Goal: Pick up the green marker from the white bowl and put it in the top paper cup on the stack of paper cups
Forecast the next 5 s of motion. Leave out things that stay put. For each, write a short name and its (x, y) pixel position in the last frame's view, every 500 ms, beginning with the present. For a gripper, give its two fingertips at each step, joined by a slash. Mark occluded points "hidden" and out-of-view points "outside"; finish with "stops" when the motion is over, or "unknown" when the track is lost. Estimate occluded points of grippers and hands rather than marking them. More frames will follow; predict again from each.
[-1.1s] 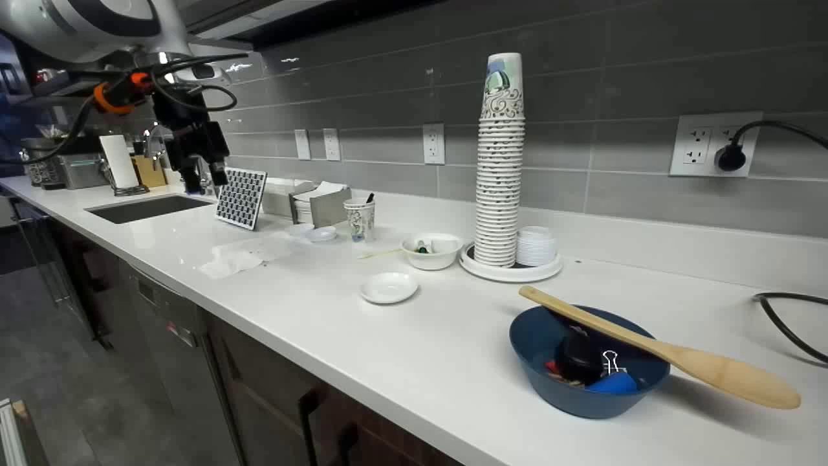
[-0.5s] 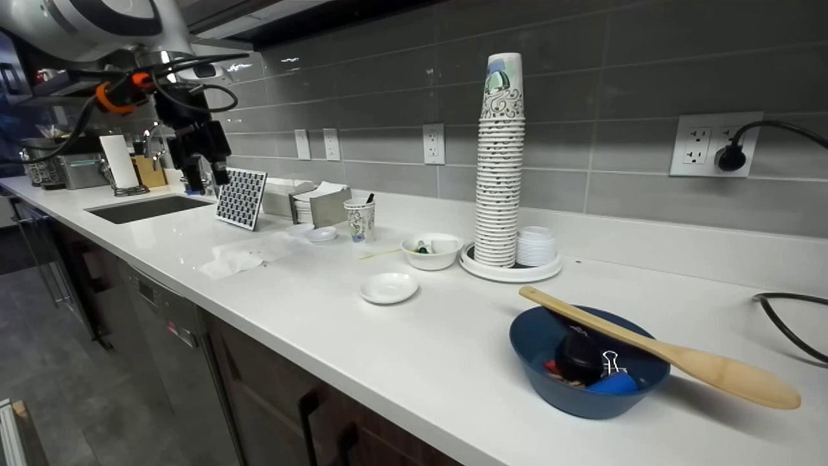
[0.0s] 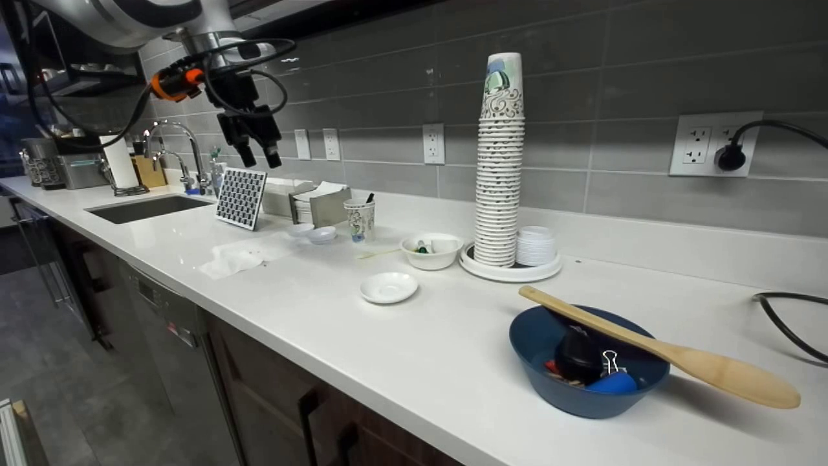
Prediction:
gripper: (275, 167)/(252, 167) (281, 166)/(258, 166) (292, 165)/(277, 156) (341, 173)/(336, 159) (376, 186)/(384, 171) (369, 193)/(385, 178) (398, 212)/(423, 197) (399, 228)/(430, 217) (403, 238)/(437, 228) (420, 247)/(443, 241) (417, 249)/(435, 244)

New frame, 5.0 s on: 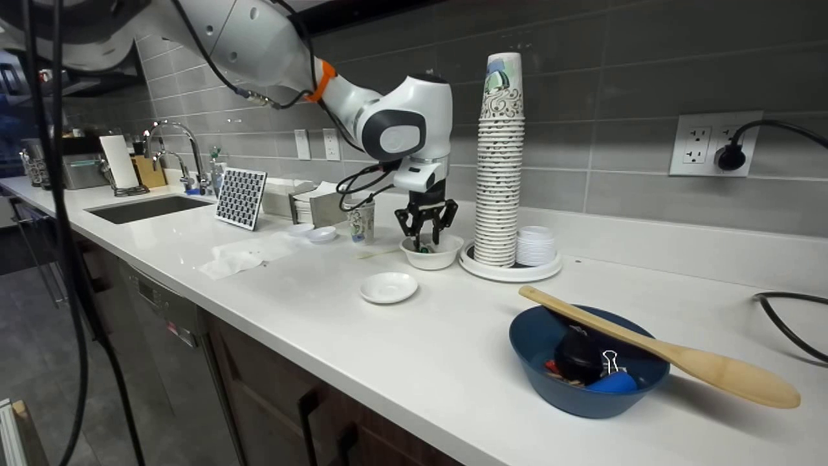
green marker: (422, 247) (421, 246) (418, 238) (398, 221) (367, 214) (357, 204) (364, 185) (365, 174) (364, 182) (362, 213) (361, 217)
gripper: (417, 249)/(435, 244) (420, 256)/(430, 254) (424, 248)/(431, 247) (403, 222)/(409, 219) (372, 217)/(377, 213) (358, 215)/(362, 211) (369, 188)/(370, 185) (372, 160)/(369, 157) (370, 170)/(367, 169) (375, 181)/(365, 177) (352, 194)/(334, 188)

